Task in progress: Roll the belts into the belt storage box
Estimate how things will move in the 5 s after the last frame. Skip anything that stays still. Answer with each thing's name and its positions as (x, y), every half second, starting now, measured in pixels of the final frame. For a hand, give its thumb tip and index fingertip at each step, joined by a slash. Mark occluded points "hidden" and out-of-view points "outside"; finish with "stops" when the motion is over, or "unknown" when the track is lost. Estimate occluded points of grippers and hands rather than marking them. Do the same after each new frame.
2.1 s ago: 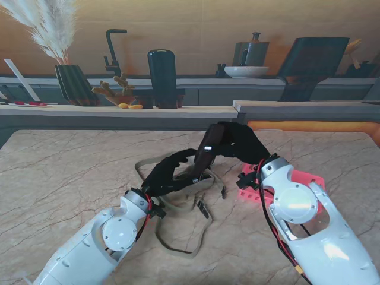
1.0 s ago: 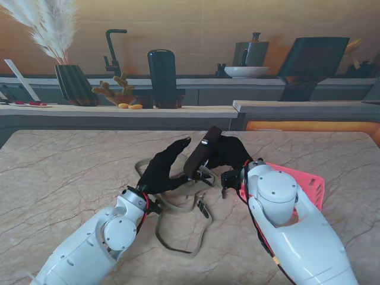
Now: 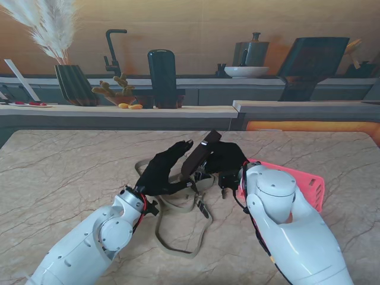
dark brown belt: (201, 156) (195, 164) (192, 168) (190, 169) (188, 170) (186, 169) (182, 164) (180, 163) (181, 163) stops
left hand: (191, 184)/(192, 142) (190, 186)/(192, 141) (190, 183)/(195, 153) (189, 181)/(194, 156) (188, 178)/(192, 159) (185, 172)/(190, 155) (179, 165)/(183, 149) stops
right hand: (202, 143)/(204, 153) (197, 152)/(195, 164) (195, 154)/(190, 170) (194, 156)/(188, 172) (192, 157)/(186, 173) (193, 159)/(187, 174) (197, 164)/(193, 177) (199, 170)/(202, 157) (190, 180)/(191, 150) (182, 178)/(184, 149) (186, 174)/(184, 152)

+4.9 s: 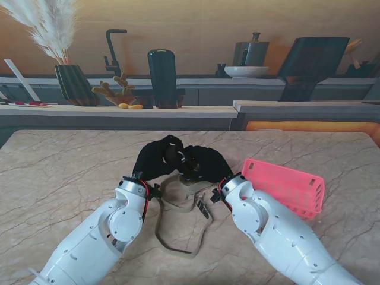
dark brown belt: (183, 162) (183, 163) (189, 162) (207, 163) (244, 172) (269, 181) (274, 181) (273, 182) (270, 183) (268, 183) (265, 183)
left hand: (179, 164)/(183, 148) (178, 162)/(180, 147) (180, 156)/(179, 136) (179, 155)/(174, 131) (174, 160)/(171, 138) (175, 161)/(172, 141) stops
right hand: (185, 174)/(183, 152) (192, 175)/(186, 151) (200, 173)/(193, 149) (218, 171)/(210, 148) (252, 176)/(245, 155) (277, 185)/(269, 164) (280, 185)/(274, 165) (278, 187)/(272, 167) (276, 188)/(271, 169) (274, 190)/(270, 171) (271, 191)/(269, 173)

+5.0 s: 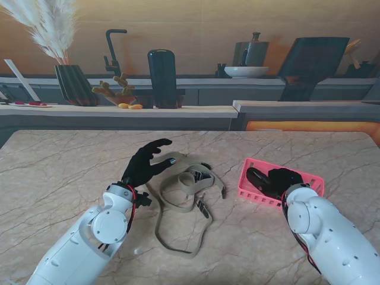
dark brown belt: (265, 183) (262, 184) (260, 185) (259, 186) (257, 189) stops
right hand: (271, 191)/(269, 173) (269, 192)/(265, 176) (269, 192)/(265, 176) (271, 194)/(267, 176) (268, 195)/(265, 180) (255, 197)/(253, 184) (232, 201)/(230, 188) (224, 221)/(216, 202) (216, 226)/(207, 198) (209, 229)/(198, 198) (206, 234)/(191, 204)

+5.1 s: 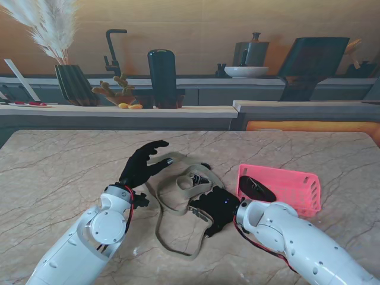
khaki canvas belt: (179, 202) (177, 200) (178, 199) (178, 201) (176, 198) (173, 192) (174, 187) (175, 183) (176, 182) (177, 180) (178, 178)
left hand: (172, 160)/(168, 143) (172, 161)/(169, 144) (175, 165)/(173, 149) (176, 166)/(175, 150) (175, 164)/(173, 149) (165, 160)/(163, 142) (166, 176)/(159, 156) (168, 189)/(156, 170) (176, 194)/(167, 174) (178, 199)/(174, 177) (178, 194)/(175, 176)
right hand: (205, 235)/(190, 205) (202, 219)/(193, 213) (207, 216)/(201, 214) (212, 234)/(203, 226) (201, 220)/(196, 211) (191, 196)/(189, 186) (192, 185)/(190, 177) (195, 175)/(194, 168) (197, 172)/(196, 165) (200, 169)/(198, 162) (202, 168)/(200, 161)

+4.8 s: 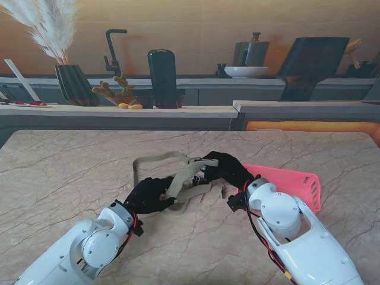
left hand: (177, 201)/(175, 179) (178, 187)/(175, 172) (182, 180)/(185, 165) (186, 174)/(193, 160) (194, 174)/(199, 158) (197, 177)/(201, 155) (197, 175)/(202, 155) (196, 169)/(199, 159) (193, 164)/(194, 159) (190, 159)/(191, 157) (189, 159)/(190, 156)
right hand: (201, 168)/(199, 161) (202, 169)/(200, 161) (198, 172)/(197, 164) (195, 171)/(195, 163) (192, 168)/(193, 160) (186, 169)/(188, 161) (182, 171)/(185, 164) (180, 180)/(184, 169) (179, 186)/(185, 171) (181, 184)/(187, 170) (181, 183)/(186, 169)

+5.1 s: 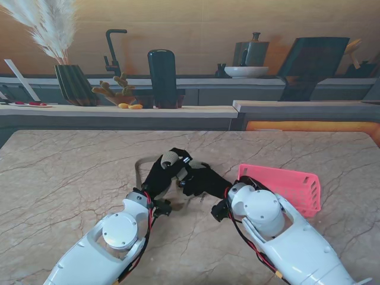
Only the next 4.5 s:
khaki canvas belt: (173, 175) (176, 175) (178, 175) (178, 176) (178, 177) (178, 178) (178, 179) (178, 179) (179, 178) (186, 176)
left hand: (189, 159)/(190, 156) (194, 165)/(192, 159) (199, 176)/(196, 165) (198, 180)/(195, 168) (197, 185)/(194, 171) (198, 188)/(194, 172) (198, 189)/(193, 174) (198, 191)/(192, 175) (197, 183)/(195, 162) (182, 173)/(184, 150)
right hand: (180, 183)/(186, 169) (201, 187)/(201, 174) (210, 182)/(205, 169) (203, 181)/(194, 167) (197, 180)/(184, 166) (193, 180)/(179, 166) (192, 181)/(180, 168) (191, 181)/(182, 170) (192, 173)/(188, 160) (202, 162)/(199, 153)

